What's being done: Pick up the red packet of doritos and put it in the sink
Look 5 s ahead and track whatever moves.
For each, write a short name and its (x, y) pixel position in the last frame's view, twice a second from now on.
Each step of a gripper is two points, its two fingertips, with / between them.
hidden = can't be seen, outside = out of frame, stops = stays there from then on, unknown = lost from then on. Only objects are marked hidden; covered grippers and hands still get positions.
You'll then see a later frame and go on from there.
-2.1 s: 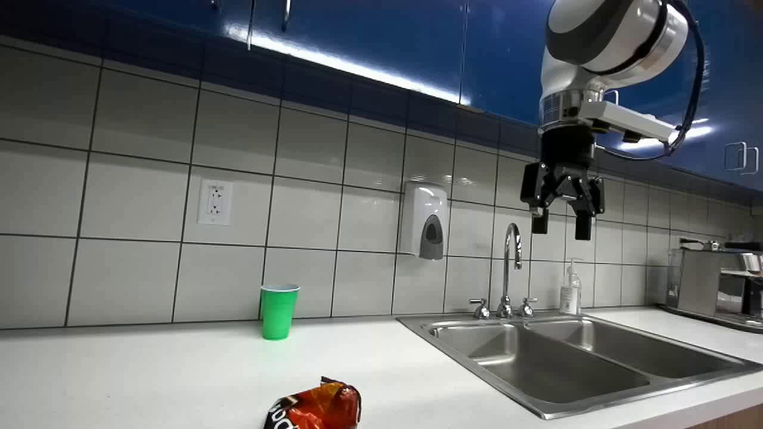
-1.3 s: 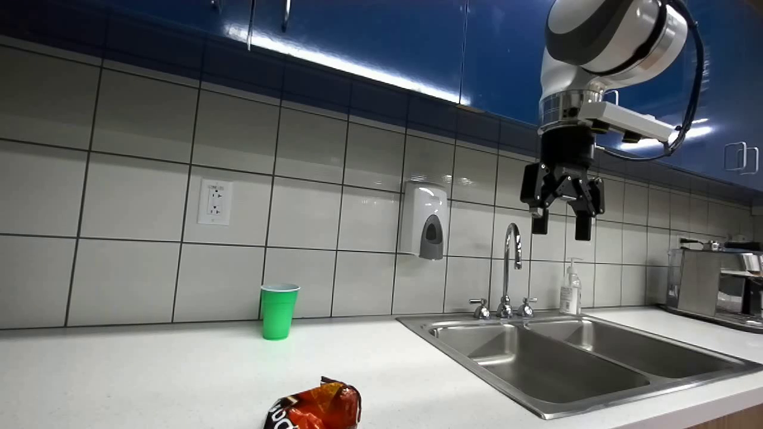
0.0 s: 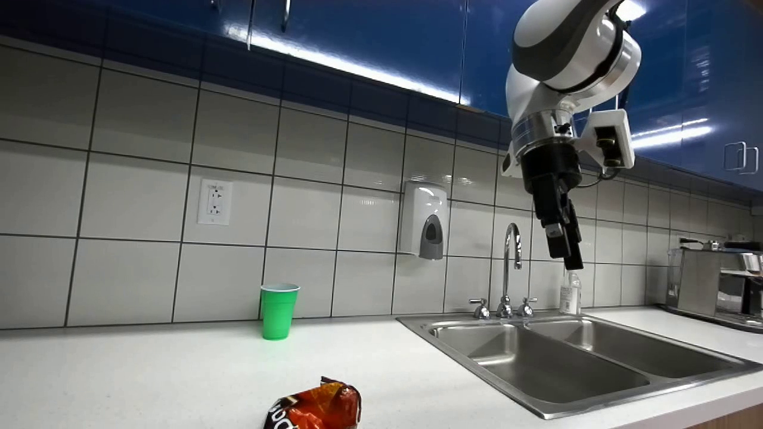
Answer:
gripper: (572, 269)/(563, 258) (551, 267)/(560, 259) (516, 265)/(533, 265) (480, 277)/(502, 285) (448, 298)/(473, 312) (422, 312)/(448, 331) (399, 318)/(425, 338) (379, 333)/(409, 357) (359, 346)/(389, 373) (344, 365)/(374, 395) (327, 373)/(353, 403)

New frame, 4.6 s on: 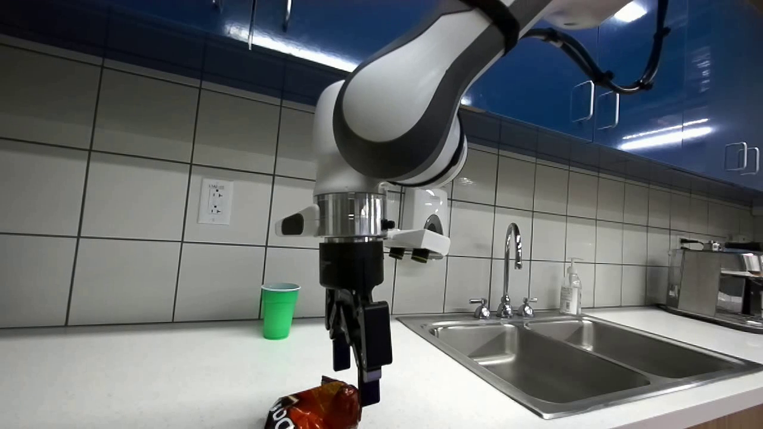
red Doritos packet: (314, 414) (314, 414) (314, 414) (314, 415) (313, 407) (313, 384) (335, 353) (388, 329) (435, 318) (474, 314) (507, 319)
gripper: (341, 368)/(370, 399) (324, 374)/(349, 405) (312, 386)/(330, 416) (311, 403)/(317, 414) (313, 407)/(313, 408) (312, 379)/(312, 379) (335, 328)/(335, 328) (388, 313)/(389, 313) (436, 304)/(436, 304) (474, 303)/(474, 303) (506, 307)/(506, 307)

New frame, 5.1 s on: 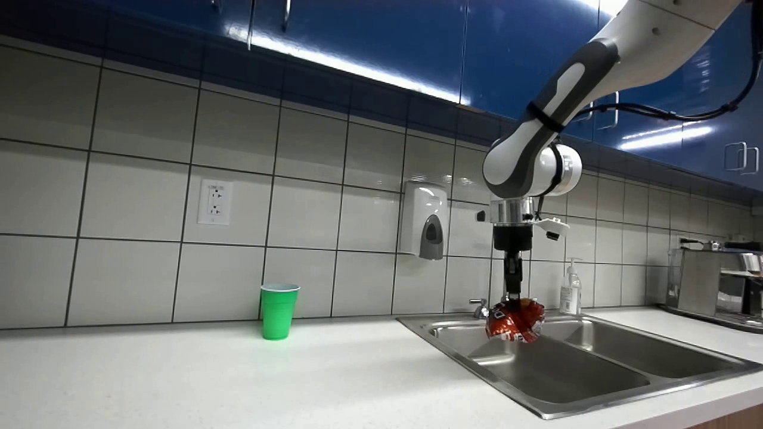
red Doritos packet: (515, 321) (525, 338) (527, 354) (526, 371) (525, 386) (529, 396) stops
gripper: (514, 309)/(514, 309) (529, 325)/(529, 325) (528, 344)/(528, 344) (524, 364)/(524, 364) (524, 378)/(524, 379) (527, 392)/(527, 392) (528, 391)/(527, 395) (525, 376)/(522, 388) (521, 352)/(517, 365) (522, 333)/(518, 345) (530, 325)/(526, 336)

